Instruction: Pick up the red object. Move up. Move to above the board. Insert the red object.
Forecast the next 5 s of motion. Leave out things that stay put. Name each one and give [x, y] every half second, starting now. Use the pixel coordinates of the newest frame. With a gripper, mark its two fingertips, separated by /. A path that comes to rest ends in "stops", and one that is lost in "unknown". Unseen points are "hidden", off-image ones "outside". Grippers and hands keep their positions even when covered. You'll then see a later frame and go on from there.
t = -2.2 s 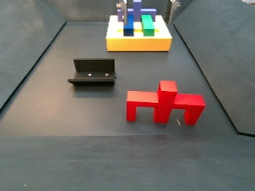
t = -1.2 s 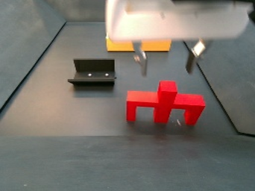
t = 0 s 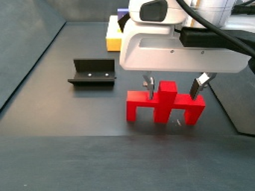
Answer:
red three-legged block: [165, 102] [165, 102] [168, 102] [172, 102] [173, 101] [176, 97] [188, 64] [208, 4] hidden hidden hidden
gripper: [150, 95]/[190, 96] [150, 95]/[190, 97] [162, 95]/[179, 96] [162, 93]/[179, 94] [164, 94]/[182, 95] [165, 95]/[183, 96] [169, 71]/[190, 72] outside outside outside outside

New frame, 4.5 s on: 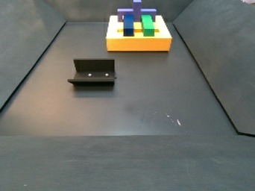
red three-legged block: hidden hidden hidden hidden [136, 0] [140, 1] [141, 4] [141, 6] [140, 9] [139, 12] [139, 16]
gripper: outside outside outside outside outside outside outside outside outside/[145, 0] [134, 6]/[145, 6] [133, 7]/[144, 7]

